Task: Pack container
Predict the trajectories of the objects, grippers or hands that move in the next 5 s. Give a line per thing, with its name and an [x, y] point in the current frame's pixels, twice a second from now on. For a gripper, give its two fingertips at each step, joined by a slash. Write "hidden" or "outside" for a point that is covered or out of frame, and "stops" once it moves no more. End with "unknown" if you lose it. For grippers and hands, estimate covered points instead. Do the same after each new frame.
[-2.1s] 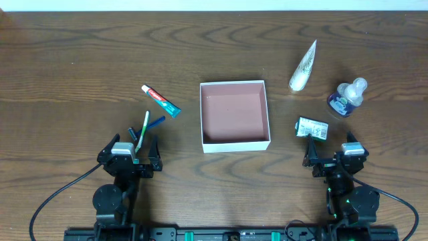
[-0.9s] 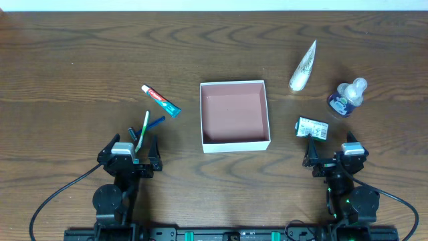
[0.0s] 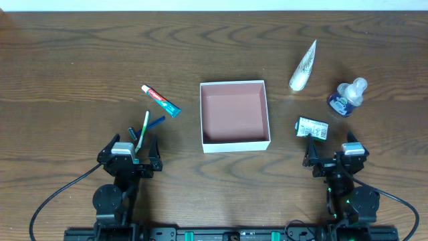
white lotion tube: [304, 68] [304, 68] [304, 68] [304, 68] [304, 68] [303, 68] [299, 67] [294, 64] [250, 79] [247, 85] [255, 85]
robot's right gripper: [311, 135]/[347, 132] [299, 137]/[335, 128] [299, 79]/[334, 67] [303, 54]/[334, 50] [307, 54]/[328, 53] [313, 55]/[313, 55] [308, 51]/[308, 51] [301, 55]/[301, 55] [256, 69]/[256, 69] [253, 72]/[253, 72] [259, 72]/[259, 72]

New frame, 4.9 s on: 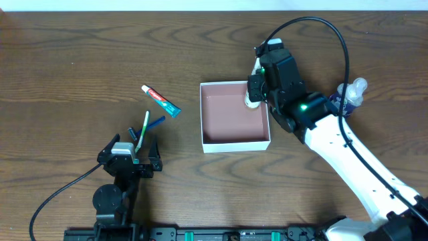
blue soap pump bottle: [346, 98] [346, 98] [346, 98] [346, 98] [346, 98] [346, 98] [346, 98] [344, 97] [338, 107] [330, 92] [282, 104]
robot's right gripper: [259, 71]/[259, 71] [259, 74]/[259, 74] [256, 71]/[268, 70] [252, 71]/[274, 69] [325, 70]/[358, 78] [362, 72]/[392, 89] [347, 76]/[372, 88] [347, 85]/[359, 90] [349, 83]/[353, 84] [341, 67]/[346, 67] [287, 80]/[293, 77]

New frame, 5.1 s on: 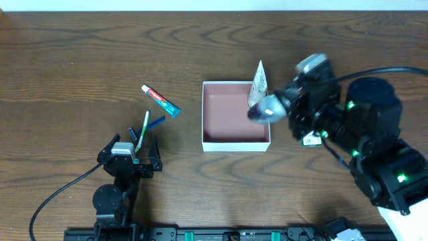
blue soap pump bottle: [270, 108] [255, 118] [252, 118] [253, 117] [253, 116] [255, 118] [249, 112] [249, 112] [253, 113] stops
robot's right gripper: [277, 89]/[282, 86] [244, 104]/[247, 100] [241, 91]/[246, 88] [245, 91]/[249, 89] [246, 95]/[250, 93] [246, 100]/[252, 97] [243, 101]/[256, 95] [247, 103]/[256, 98] [252, 105]/[262, 101] [254, 104]/[264, 102] [256, 104]/[267, 102]

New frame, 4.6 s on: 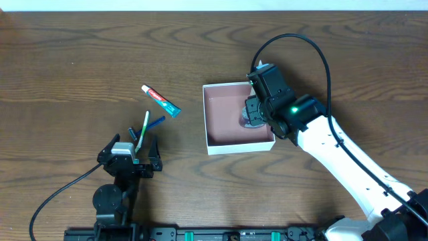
robot's right gripper: [254, 104]/[264, 102] [257, 104]/[267, 102] [256, 106]/[275, 103] [255, 108]/[280, 104] [262, 102]/[282, 99] [259, 107]/[278, 102] [258, 110]/[271, 106] [259, 111]/[267, 108] [255, 112]/[272, 107] [254, 117]/[278, 109] [303, 119]/[338, 121]

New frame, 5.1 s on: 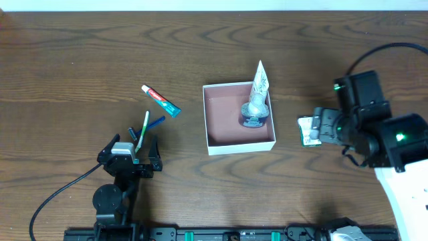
green and white soap packet: [310, 131] [310, 131] [310, 131] [310, 131] [309, 131] [306, 131] [293, 131] [281, 131] [268, 130] [257, 126] [252, 131]
robot's right gripper: [317, 121]/[352, 127] [314, 125]/[343, 130] [297, 135]/[324, 138] [296, 127]/[322, 126] [298, 127]/[319, 125] [301, 128]/[315, 127] [301, 133]/[315, 133] [293, 116]/[307, 112] [260, 139]/[271, 126] [251, 131]/[259, 117] [246, 135]/[255, 116]

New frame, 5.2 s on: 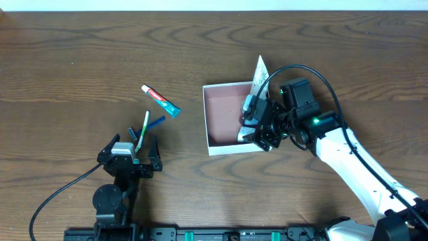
robot's left gripper: [120, 135]/[155, 138] [120, 135]/[155, 138] [120, 135]/[155, 138] [120, 135]/[155, 138] [120, 135]/[155, 138] [120, 135]/[155, 138] [120, 135]/[155, 138] [120, 135]/[155, 138] [120, 135]/[155, 137] [120, 128]/[154, 125] [128, 127]/[162, 124]
robot's right gripper: [244, 138]/[255, 114] [237, 145]/[247, 120] [226, 158]/[237, 129] [237, 146]/[256, 119] [233, 150]/[250, 123] [224, 160]/[240, 128] [267, 115]/[305, 97] [350, 92]/[388, 107] [347, 107]/[381, 122] [340, 108]/[373, 123] [340, 108]/[373, 123]

